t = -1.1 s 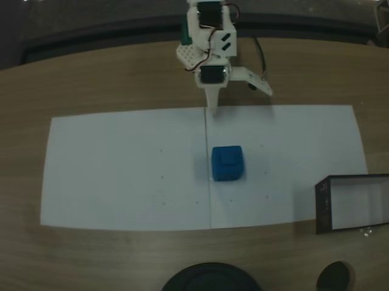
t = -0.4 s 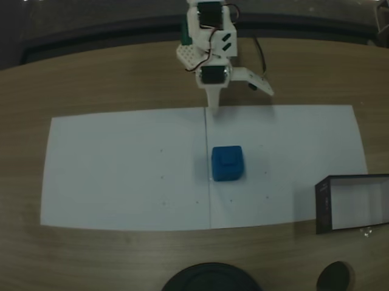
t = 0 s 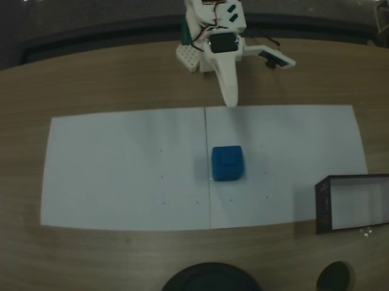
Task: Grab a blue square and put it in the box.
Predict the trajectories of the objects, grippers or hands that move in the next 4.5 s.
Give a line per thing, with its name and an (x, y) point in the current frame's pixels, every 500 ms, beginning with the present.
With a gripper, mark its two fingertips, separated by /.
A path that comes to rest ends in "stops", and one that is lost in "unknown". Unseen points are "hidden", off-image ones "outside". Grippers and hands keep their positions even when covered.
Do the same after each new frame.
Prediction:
blue cube: (227, 163) (227, 163) (227, 163) (288, 150) (348, 136) (370, 167) (357, 186) (351, 196) (354, 195) (355, 195)
white robot gripper: (232, 106)/(230, 102) (240, 156)/(230, 129) (229, 179)/(226, 149) (283, 154)/(293, 140) (337, 129)/(361, 130) (358, 153)/(384, 165) (349, 165)/(370, 178) (336, 130)/(350, 138) (268, 59)/(269, 57) (221, 73)/(221, 68)

